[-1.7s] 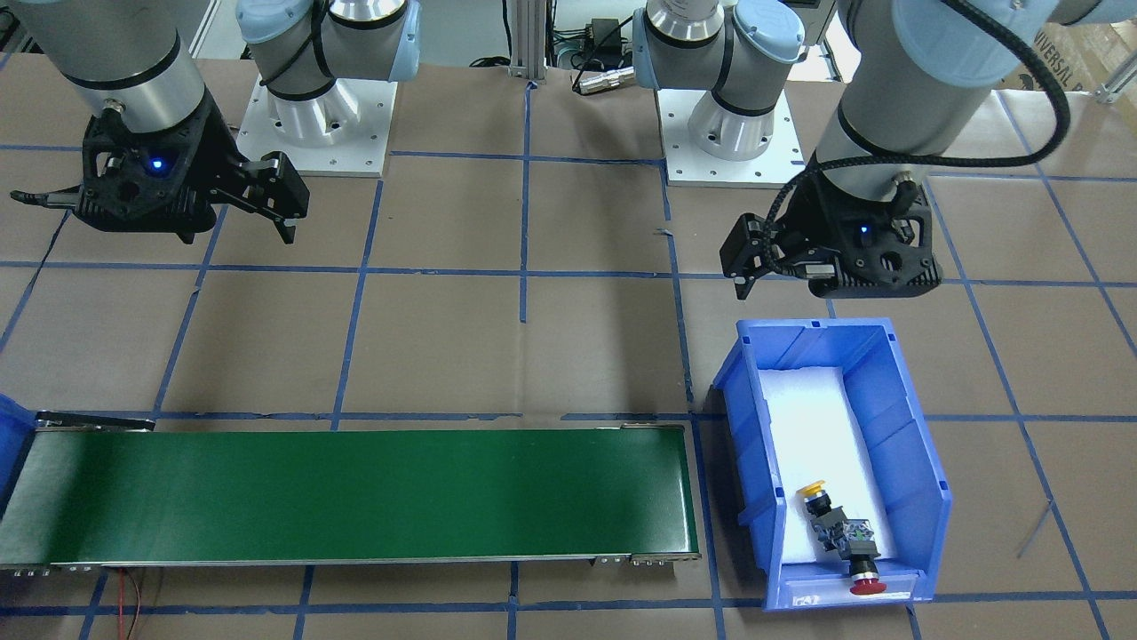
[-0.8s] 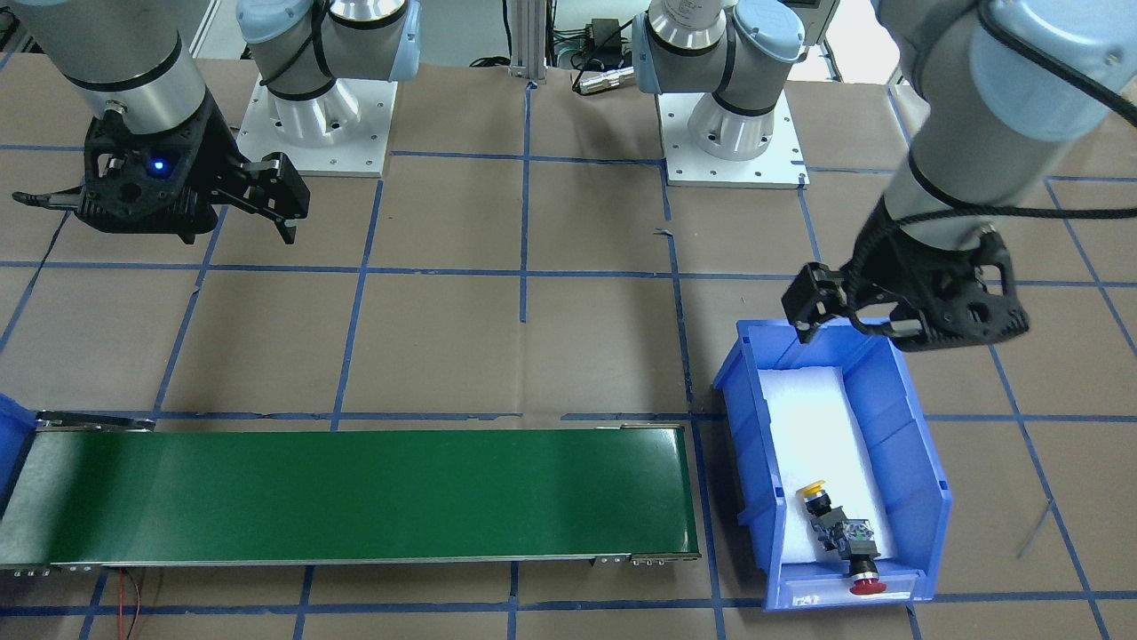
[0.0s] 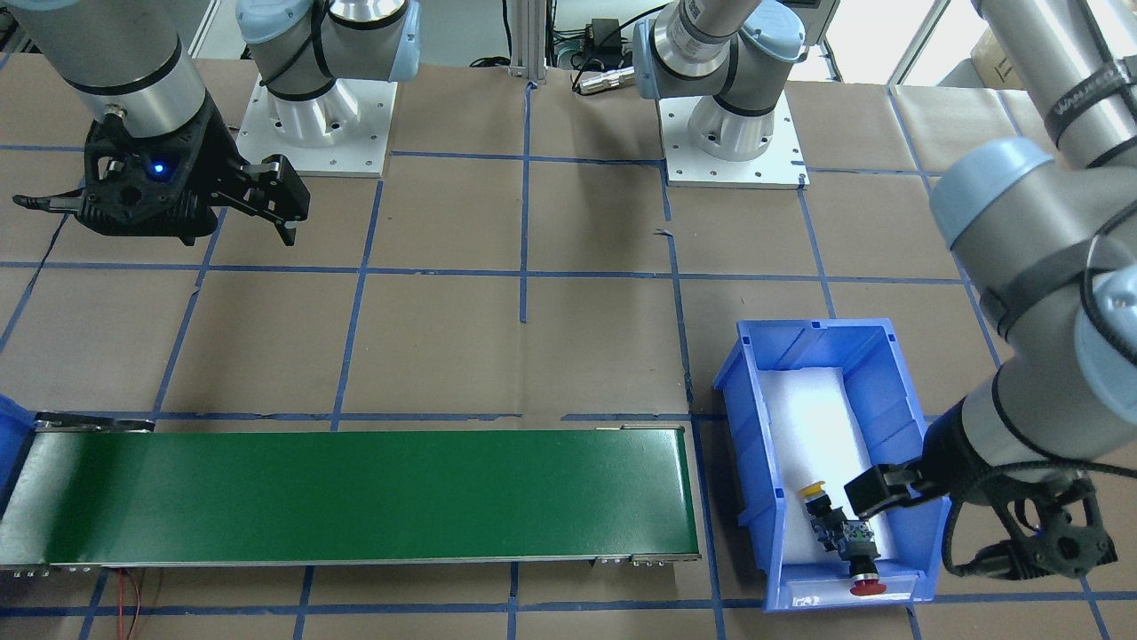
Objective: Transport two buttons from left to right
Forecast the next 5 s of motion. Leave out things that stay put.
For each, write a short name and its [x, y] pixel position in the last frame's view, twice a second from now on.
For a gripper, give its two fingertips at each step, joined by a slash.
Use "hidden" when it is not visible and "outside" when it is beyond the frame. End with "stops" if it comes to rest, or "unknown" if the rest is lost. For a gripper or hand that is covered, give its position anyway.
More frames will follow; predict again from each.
red-capped push button: [863, 567] [863, 567] [863, 567] [863, 567] [865, 566] [879, 559] [831, 524] [755, 481] [622, 493] [607, 497] [595, 514]
robot's left gripper: [931, 519]/[851, 534] [909, 546]/[832, 550] [913, 552]/[840, 552] [903, 560]/[833, 560] [895, 563]/[840, 563] [890, 566]/[864, 566] [891, 522]/[863, 525] [761, 484]/[732, 491] [640, 490]/[612, 497] [621, 495]/[595, 502] [634, 488]/[584, 502]

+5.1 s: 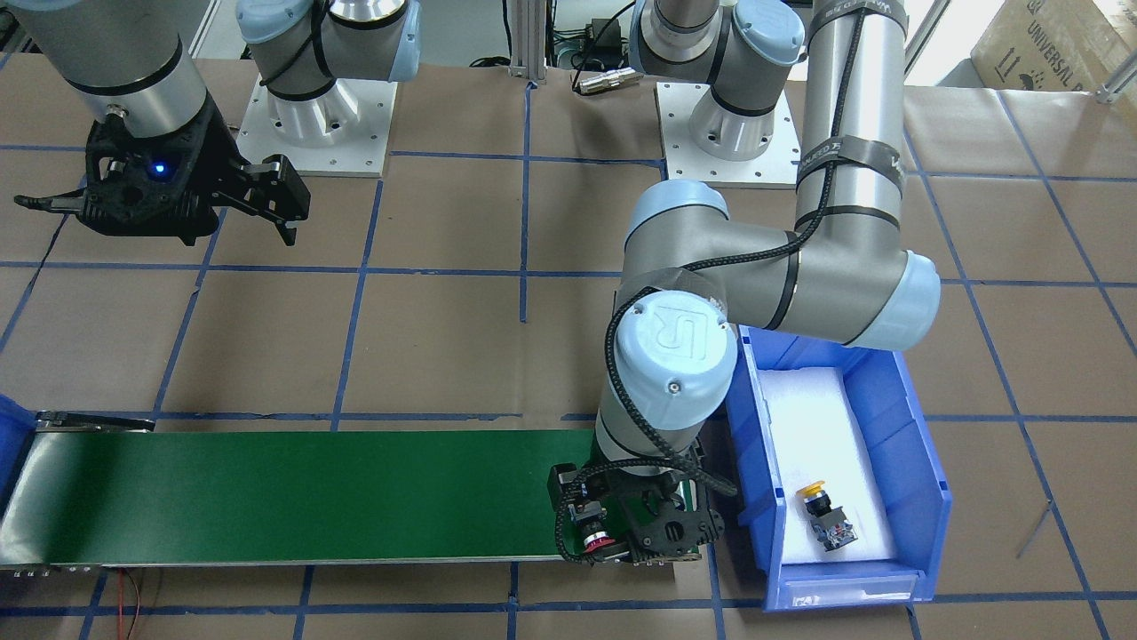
red-capped push button: [592, 519] [580, 520] [568, 521] [557, 522] [545, 523] [534, 523] [522, 523] [511, 523] [500, 523] [490, 523] [479, 523]
yellow-capped push button: [826, 516] [826, 516] [826, 516] [826, 516] [826, 516] [828, 516] [829, 516] [831, 516] [851, 495] [877, 467] [844, 459]
robot's left gripper: [648, 485]/[583, 503] [793, 501]/[714, 514] [919, 497]/[842, 503] [926, 519]/[865, 526] [898, 531]/[843, 539] [881, 531]/[828, 540] [866, 523]/[816, 532] [853, 512]/[807, 521] [858, 512]/[831, 518] [899, 478]/[869, 485] [855, 450]/[823, 459]
robot's right gripper: [289, 239]/[197, 239] [289, 239]/[198, 239] [295, 243]/[205, 244] [301, 269]/[212, 271] [325, 278]/[236, 283] [360, 314]/[273, 323] [413, 363]/[329, 375] [485, 428]/[407, 446] [512, 473]/[435, 494] [511, 482]/[439, 502] [497, 477]/[452, 490]

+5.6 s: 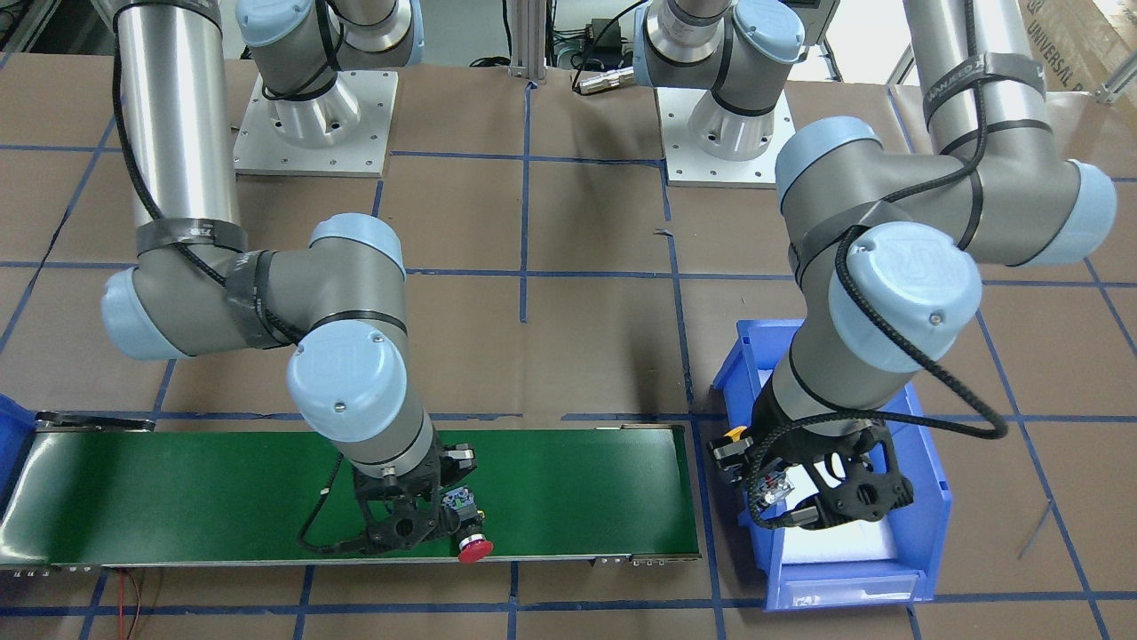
red-capped push button: [465, 524] [454, 524] [442, 524] [432, 525] [421, 526] [398, 530] [340, 546] [300, 556] hidden hidden hidden
yellow-capped push button: [755, 466] [703, 488] [653, 509] [640, 510] [626, 512] [614, 514] [607, 514] [599, 514] [590, 514] [578, 514] [567, 514]
robot's left gripper: [769, 470]/[736, 480] [717, 486]/[685, 496] [677, 497]/[643, 507] [716, 488]/[640, 509] [828, 459]/[742, 466] [877, 375]/[788, 376] [880, 362]/[791, 364] [896, 363]/[807, 368] [886, 320]/[800, 326] [886, 324]/[801, 331] [896, 324]/[812, 332]
robot's right gripper: [428, 494]/[428, 495] [412, 498]/[381, 508] [431, 488]/[356, 511] [442, 483]/[367, 508] [449, 482]/[377, 506] [429, 497]/[394, 509] [350, 518]/[315, 529] [130, 501]/[88, 512] outside outside outside

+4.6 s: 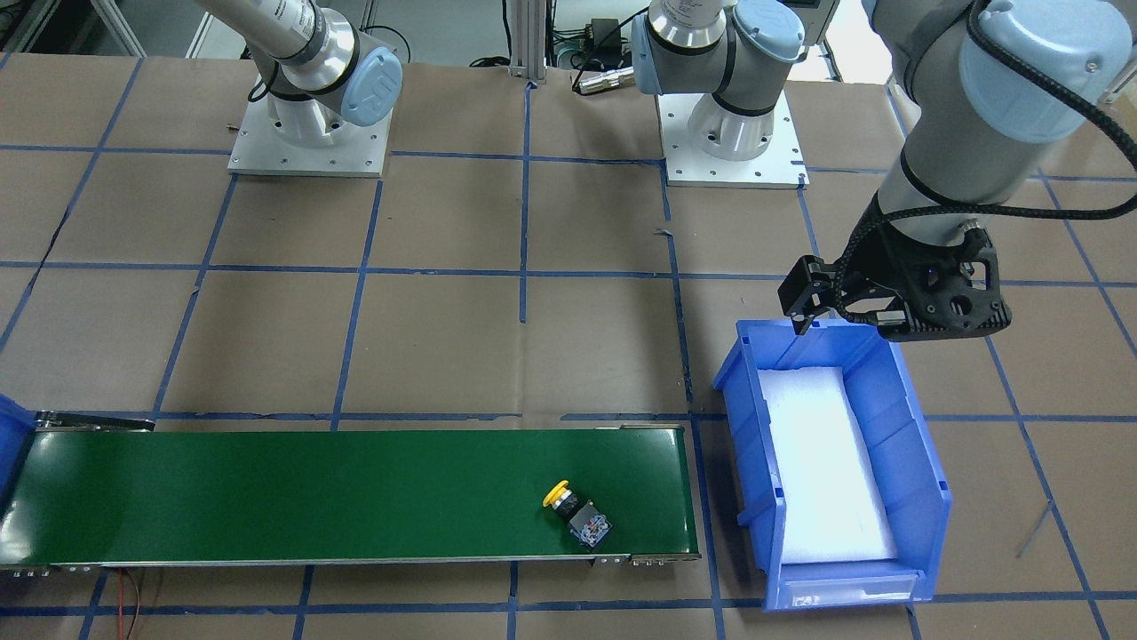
yellow-capped push button: [576, 514] [565, 514] [554, 515] [543, 516] [532, 516] [521, 516] [512, 516] [503, 516] [492, 516] [475, 516] [464, 516]
robot's left gripper: [888, 325]/[803, 332] [897, 322]/[813, 330] [907, 320]/[823, 329] [903, 319]/[819, 326] [904, 318]/[818, 321] [903, 308]/[817, 311] stops
robot's right gripper: outside outside outside outside outside outside outside outside [79, 482]/outside [277, 498]/[191, 570] [418, 499]/[360, 571]

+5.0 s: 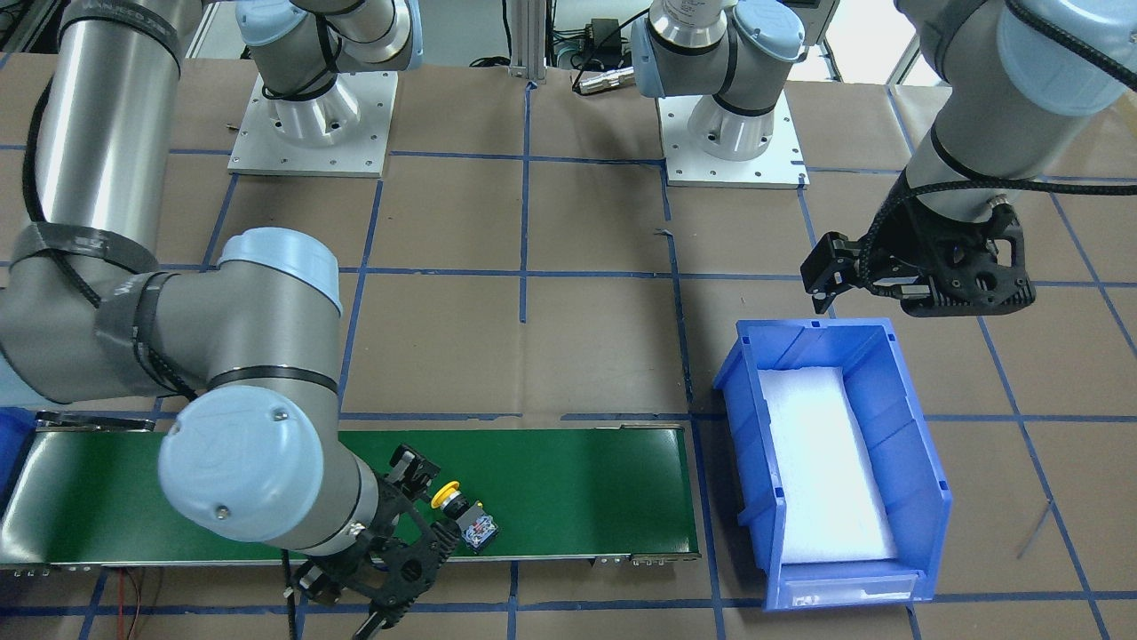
yellow-capped push button: [464, 516] hidden hidden hidden hidden [219, 588] hidden hidden hidden hidden hidden
robot's left gripper: [904, 304]/[819, 307] [902, 307]/[817, 310] [898, 310]/[814, 313] [895, 313]/[812, 315] [902, 308]/[817, 311] [896, 312]/[812, 314] [891, 315]/[808, 317] [890, 316]/[807, 318] [888, 317]/[806, 319] [886, 324]/[804, 326] [884, 328]/[802, 330]
robot's right gripper: [419, 499]/[360, 571] [454, 478]/[406, 544] [456, 478]/[415, 537] [446, 495]/[426, 524] [361, 538]/[340, 563] [124, 558]/[89, 581] outside outside outside outside outside

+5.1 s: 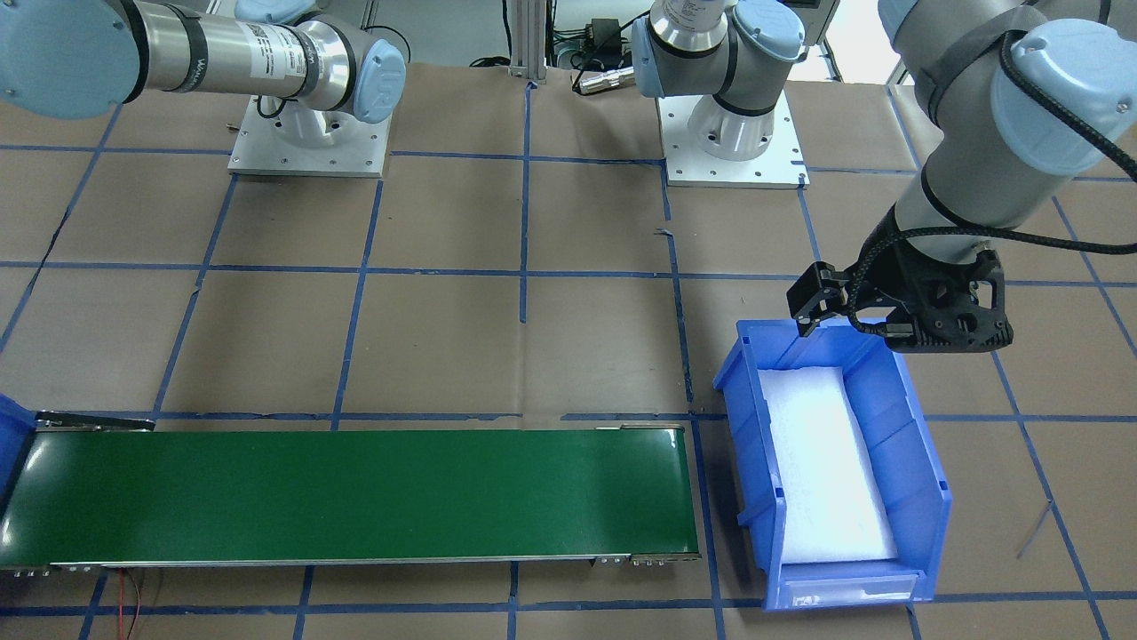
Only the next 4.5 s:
robot's left gripper: [884, 329]/[803, 330] [884, 329]/[802, 330] [884, 329]/[802, 330] [887, 330]/[804, 331] [887, 331]/[804, 332] [886, 331]/[804, 332] [884, 330]/[802, 332] [883, 331]/[802, 332] [880, 316]/[798, 319] [843, 251]/[759, 258]
robot's right gripper: outside outside outside outside outside [113, 490]/[4, 536] [251, 359]/[150, 396] [285, 270]/[193, 293] [285, 242]/[190, 257] [295, 239]/[198, 248]

